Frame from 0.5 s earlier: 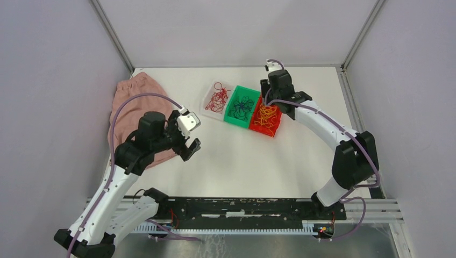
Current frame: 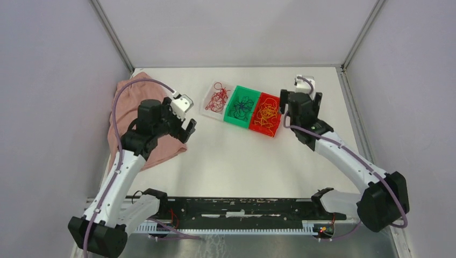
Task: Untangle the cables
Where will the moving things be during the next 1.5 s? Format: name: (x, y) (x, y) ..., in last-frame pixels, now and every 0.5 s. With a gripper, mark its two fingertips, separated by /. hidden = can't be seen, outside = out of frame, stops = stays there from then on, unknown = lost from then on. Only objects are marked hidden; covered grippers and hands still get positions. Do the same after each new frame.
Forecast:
robot's left gripper: (178, 115)/(194, 129) (167, 127)/(184, 132) (167, 122)/(184, 126) (167, 123)/(185, 125)
robot's right gripper: (287, 102)/(309, 104) (318, 122)/(337, 132) (315, 123)/(334, 131) (304, 122)/(324, 126)

